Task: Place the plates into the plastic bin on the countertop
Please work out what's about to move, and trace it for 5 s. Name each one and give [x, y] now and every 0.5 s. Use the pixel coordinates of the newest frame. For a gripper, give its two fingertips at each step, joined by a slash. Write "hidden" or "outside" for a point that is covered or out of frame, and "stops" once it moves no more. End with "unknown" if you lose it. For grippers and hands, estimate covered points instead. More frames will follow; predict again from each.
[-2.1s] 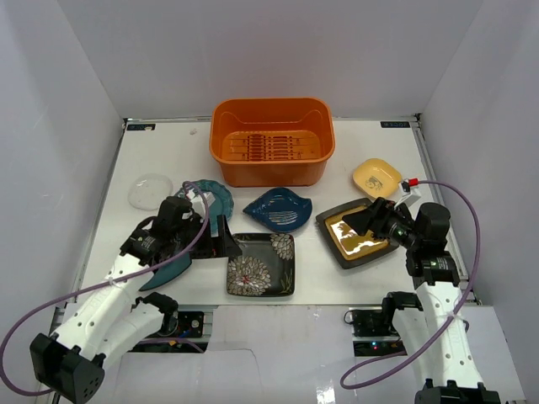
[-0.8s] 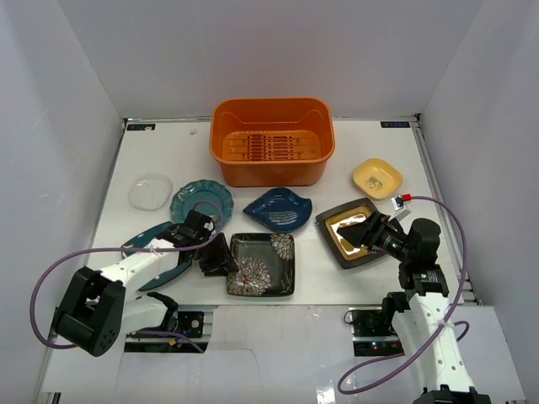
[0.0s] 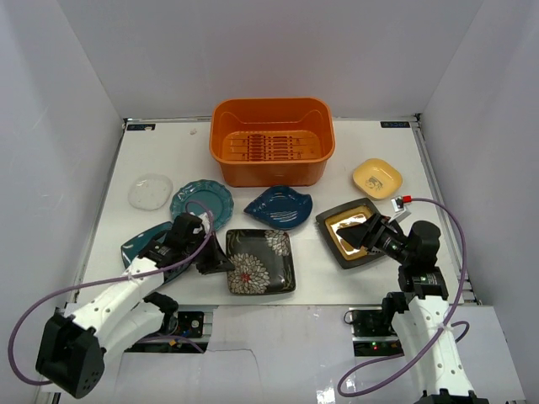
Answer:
black floral square plate: [260, 262] [287, 182] [288, 125] [277, 120] [272, 135] [267, 148] stops
blue leaf-shaped plate: [280, 208] [280, 208] [280, 208] [280, 208] [280, 208] [280, 208] [280, 208] [280, 208] [280, 211] [281, 216] [282, 135]
robot's left gripper: [234, 267]/[234, 267] [254, 196]/[254, 196] [267, 122]/[267, 122] [251, 127]/[251, 127] [248, 144]/[248, 144] [243, 157]/[250, 152] [237, 146]/[256, 136] [232, 117]/[251, 110] [218, 171]/[236, 174] [204, 193]/[226, 198] [223, 220]/[241, 222]
robot's right gripper: [337, 230]/[347, 232] [339, 228]/[349, 232] [333, 230]/[344, 233] [322, 236]/[333, 237] [313, 228]/[326, 232] [302, 223]/[315, 231] [300, 219]/[310, 228] [295, 218]/[304, 227] [297, 224]/[297, 224] [308, 224]/[309, 224] [311, 134]/[312, 134]

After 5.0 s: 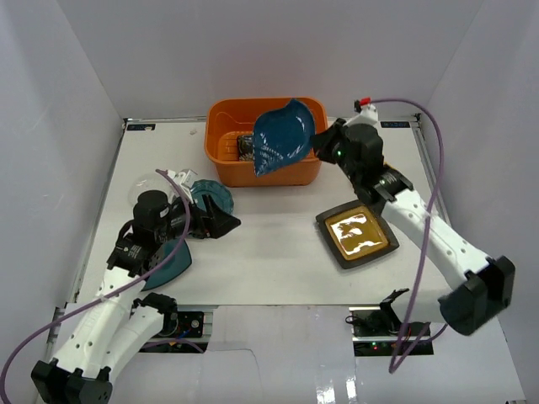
blue leaf-shaped plate: [283, 136] [275, 133] [268, 145] [270, 150] stops
dark-rimmed amber square plate: [357, 233] [357, 233] [357, 233] [357, 233] [357, 233] [356, 234] [343, 244] [316, 252] [289, 257] [287, 254] [280, 221]
robot's left gripper: [221, 219]/[240, 221] [246, 244]/[262, 243] [268, 262]/[288, 261] [289, 254]/[310, 253] [313, 242]/[328, 237] [325, 235]/[329, 233] [329, 230]/[330, 230] [281, 253]/[282, 253] [257, 246]/[257, 246] [258, 249]/[259, 249] [243, 221]/[260, 219]
robot's right gripper: [312, 138]/[312, 138] [294, 129]/[294, 129] [289, 147]/[289, 147] [276, 141]/[298, 149] [286, 136]/[310, 139] [298, 188]/[318, 190] [298, 197]/[315, 199] [299, 218]/[319, 212] [305, 249]/[323, 245] [302, 254]/[319, 249] [301, 234]/[302, 234]

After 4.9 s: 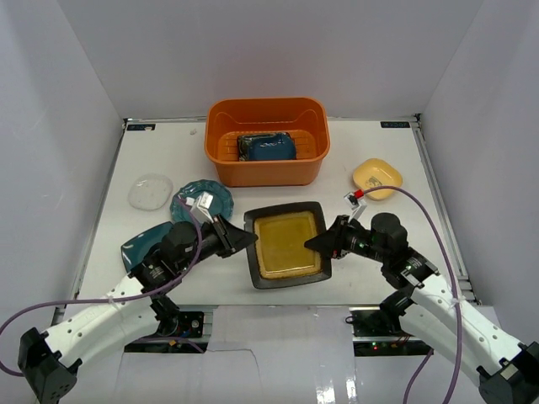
dark-rimmed amber square plate: [287, 245] [266, 164] [263, 112] [266, 134] [265, 141] stops
teal square plate: [157, 256] [157, 256] [157, 256] [157, 256] [157, 256] [157, 256] [157, 256] [157, 256] [157, 256] [194, 263] [248, 156]
robot's left gripper: [255, 236]/[258, 235] [202, 189]/[228, 190] [193, 207]/[222, 208] [193, 206]/[221, 207] [191, 205]/[220, 206] [179, 190]/[210, 190] [173, 189]/[203, 189] [170, 203]/[199, 201] [169, 203]/[198, 200] [160, 200]/[191, 196] [153, 196]/[181, 190]
robot's right gripper: [305, 243]/[306, 242] [287, 165]/[289, 165] [281, 110]/[283, 110] [281, 137]/[283, 137] [277, 139]/[293, 144] [279, 126]/[304, 128] [220, 240]/[230, 238] [183, 258]/[194, 260] [184, 258]/[184, 258] [219, 265]/[219, 265] [276, 167]/[277, 168]

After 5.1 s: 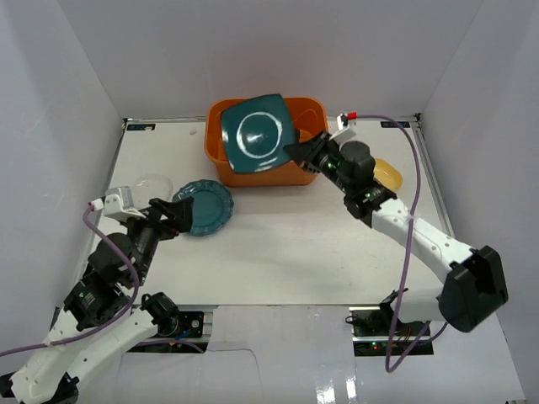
teal square plate: [259, 134] [266, 124] [266, 131] [270, 137] stops
teal scalloped round plate: [202, 207] [202, 207] [202, 207] [202, 207] [202, 207] [203, 207] [213, 215] [230, 230] [245, 238] [256, 238] [259, 217]
robot's left gripper: [165, 202]/[192, 196] [201, 236]/[225, 227] [194, 248]/[215, 233] [187, 242]/[202, 222] [191, 235]/[198, 221] [192, 227]/[193, 224] [193, 231]/[194, 229] [208, 241]/[209, 240] [221, 246]/[222, 244] [229, 245]/[229, 244] [228, 238]/[234, 230]
robot's right gripper: [285, 147]/[285, 147] [289, 121]/[289, 121] [286, 132]/[289, 135] [283, 131]/[300, 142] [291, 130]/[307, 136] [271, 205]/[287, 204] [270, 237]/[285, 238] [269, 243]/[283, 246] [277, 242]/[291, 248] [276, 244]/[287, 250] [283, 234]/[284, 234]

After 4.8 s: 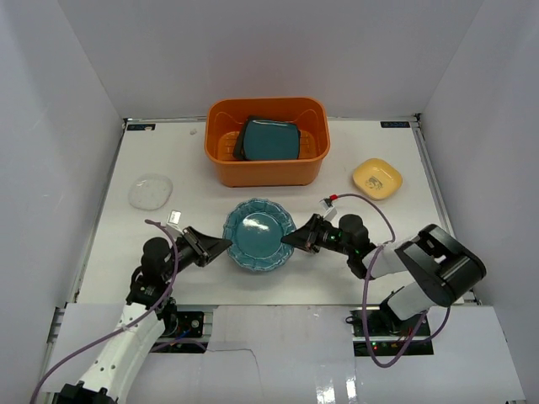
teal scalloped round plate: [259, 235] [258, 184] [263, 123] [264, 129] [267, 136] [272, 139] stops
clear glass plate: [151, 192] [151, 192] [151, 192] [151, 192] [151, 192] [151, 192] [153, 184] [151, 167] [187, 147] [224, 127] [279, 114]
robot's left gripper: [230, 242]/[231, 241] [205, 194]/[220, 187] [180, 207]/[198, 190] [161, 231]/[174, 208] [151, 237]/[156, 212] [145, 218]/[148, 201] [149, 209]/[149, 209] [143, 189]/[143, 189] [185, 194]/[185, 194] [198, 201]/[213, 194] [230, 223]/[243, 226]
robot's right gripper: [281, 238]/[282, 239] [283, 187]/[284, 187] [286, 115]/[287, 116] [285, 137]/[286, 137] [281, 133]/[291, 139] [283, 121]/[302, 128] [290, 121]/[309, 123] [247, 166]/[266, 158] [222, 174]/[241, 163] [235, 154]/[236, 154] [292, 119]/[293, 119]

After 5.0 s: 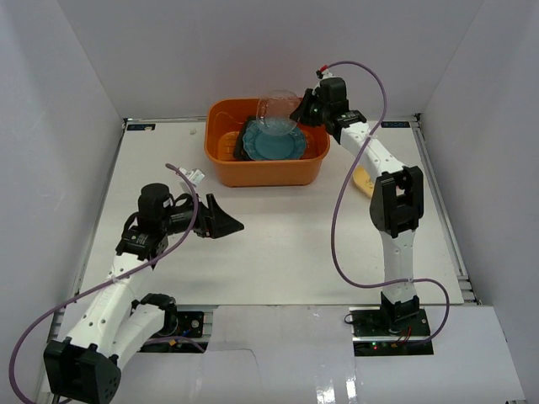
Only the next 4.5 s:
clear glass plate: [279, 113] [278, 124] [277, 134] [276, 139] [276, 139] [276, 139] [276, 139] [276, 139] hidden hidden
small yellow plate: [377, 178] [377, 178] [377, 178] [378, 173] [381, 159] [357, 132] [264, 114] [269, 135] [279, 138] [279, 138]
robot's left gripper: [229, 222]/[242, 225] [239, 235]/[251, 242] [235, 231]/[249, 242] [235, 232]/[249, 245] [236, 232]/[250, 244] [234, 232]/[249, 242] [229, 229]/[246, 238] [229, 229]/[247, 238] [224, 225]/[244, 232] [205, 186]/[228, 193]
robot's right gripper: [291, 116]/[291, 117] [277, 132]/[296, 137] [355, 140]/[368, 146] [391, 194]/[407, 207] [392, 196]/[392, 197] [376, 130]/[376, 130] [287, 116]/[288, 116] [291, 138]/[292, 138] [282, 127]/[308, 128] [318, 164]/[343, 161]

